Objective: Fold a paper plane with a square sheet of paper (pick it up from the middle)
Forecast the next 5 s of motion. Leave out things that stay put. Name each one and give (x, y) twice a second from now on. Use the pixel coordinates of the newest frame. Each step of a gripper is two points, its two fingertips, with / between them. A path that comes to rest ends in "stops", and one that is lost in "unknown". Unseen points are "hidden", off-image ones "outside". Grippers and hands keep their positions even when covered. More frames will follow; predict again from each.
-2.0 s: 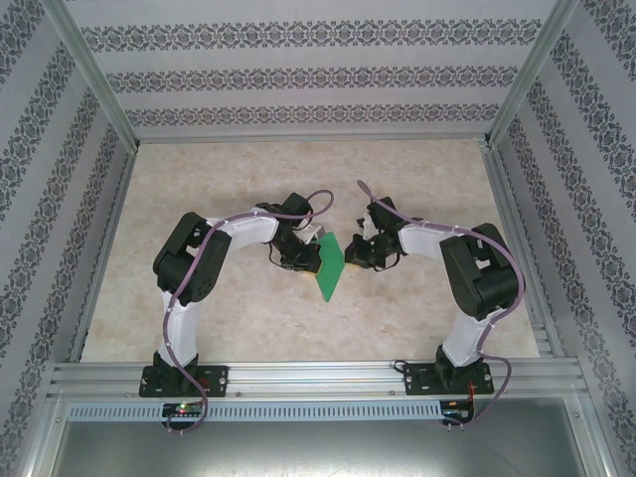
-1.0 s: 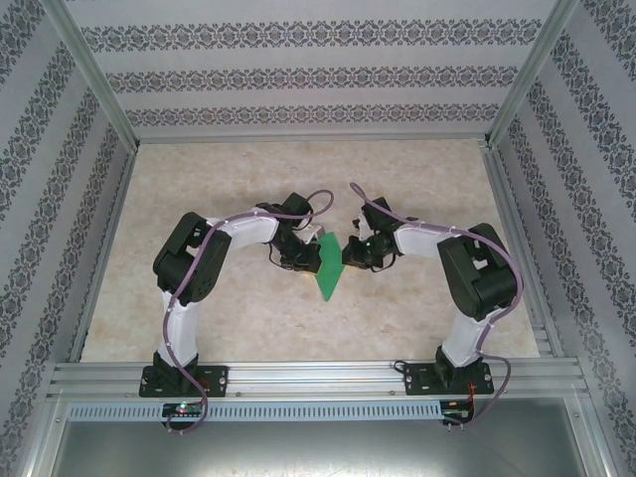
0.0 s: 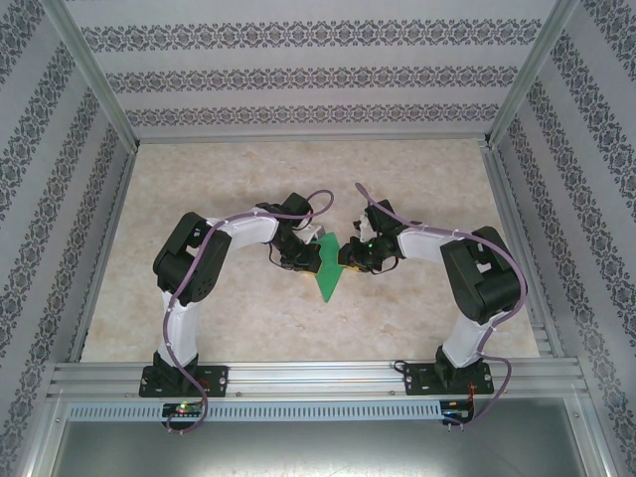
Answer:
robot's right gripper: (339, 263)/(345, 266) (341, 265)/(348, 268) (336, 263)/(342, 265) (336, 270)/(339, 272) (336, 272)/(338, 273) (332, 270)/(336, 271) (331, 267)/(334, 268) (333, 272)/(334, 272) (323, 270)/(324, 271) stops

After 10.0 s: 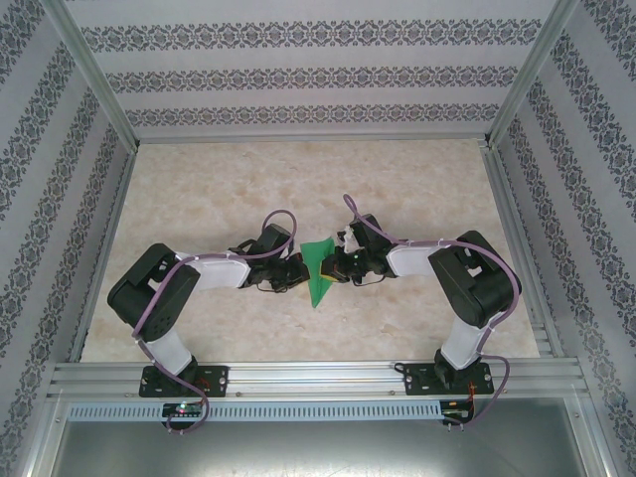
robot's left gripper: (308, 278)/(308, 278) (308, 279)/(308, 279) (308, 279)/(308, 279) (308, 279)/(308, 279) (308, 279)/(308, 279) (306, 275)/(306, 275) (295, 265)/(299, 264) (300, 255)/(306, 252) (306, 262)/(311, 260) (311, 264)/(311, 263) (314, 260)/(315, 260)
robot's right gripper: (320, 274)/(321, 274) (318, 274)/(319, 275) (314, 272)/(315, 273) (312, 275)/(313, 275) (311, 276)/(312, 276) (310, 275)/(312, 277) (305, 272)/(312, 276) (306, 272)/(314, 276) (308, 274)/(316, 277) (310, 272)/(317, 275) (324, 265)/(331, 268)

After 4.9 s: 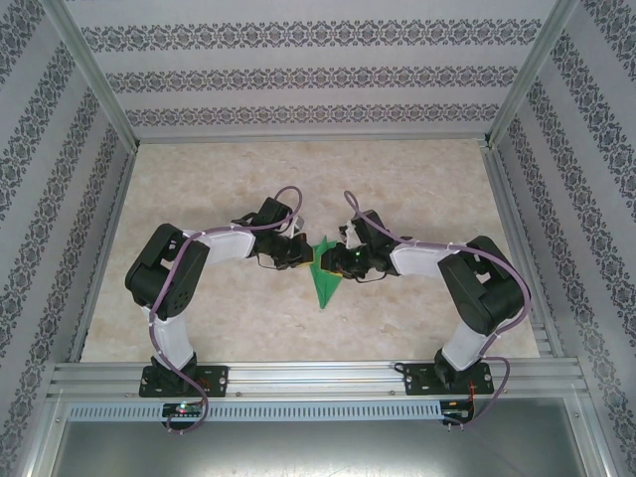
green folded paper: (326, 269) (330, 267) (333, 266) (336, 266) (336, 265) (338, 265) stops
robot's left gripper: (313, 261)/(314, 261) (317, 260)/(317, 260) (320, 259)/(321, 259) (325, 258)/(325, 258) (325, 261)/(326, 261) (326, 263)/(326, 262) (326, 263)/(327, 263) (326, 263)/(327, 263) (325, 266)/(326, 265) (324, 267)/(325, 267) (320, 269)/(325, 268)
robot's right gripper: (321, 267)/(327, 270) (331, 262)/(337, 264) (337, 267)/(339, 268) (339, 268)/(339, 269) (339, 269)/(339, 269) (338, 259)/(342, 260) (333, 261)/(335, 262) stops

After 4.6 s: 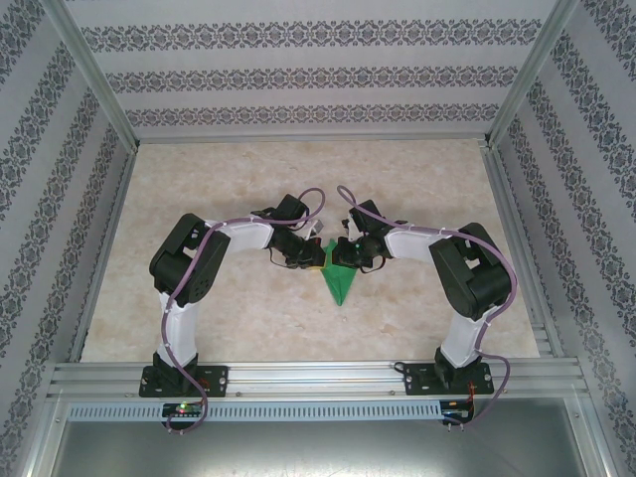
robot's right gripper: (335, 262)/(336, 262) (335, 262)/(336, 262) (335, 262)/(336, 262) (335, 261)/(336, 262) (334, 258)/(335, 258) (333, 282)/(334, 282) (331, 292)/(332, 292) (330, 297)/(332, 297) (330, 297)/(331, 298) (328, 297)/(330, 298) (327, 293)/(330, 293)

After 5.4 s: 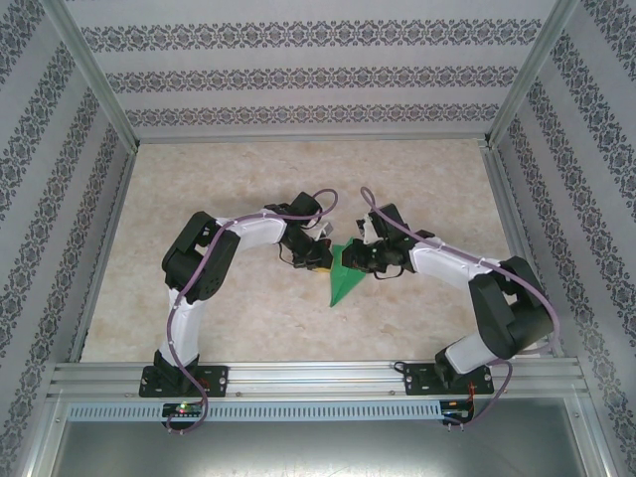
green folded paper: (347, 270) (351, 269) (354, 267) (357, 265) stops
robot's left gripper: (330, 270)/(331, 270) (335, 267)/(335, 267) (338, 266)/(339, 266) (343, 263)/(343, 263) stops
robot's right gripper: (343, 263)/(346, 264) (347, 260)/(351, 261) (357, 257)/(362, 258) (360, 262)/(365, 263) (360, 261)/(364, 262) (365, 258)/(370, 259) (367, 270)/(371, 270) (366, 269)/(369, 269) (367, 268)/(370, 269) (366, 263)/(369, 264) (356, 258)/(359, 259)

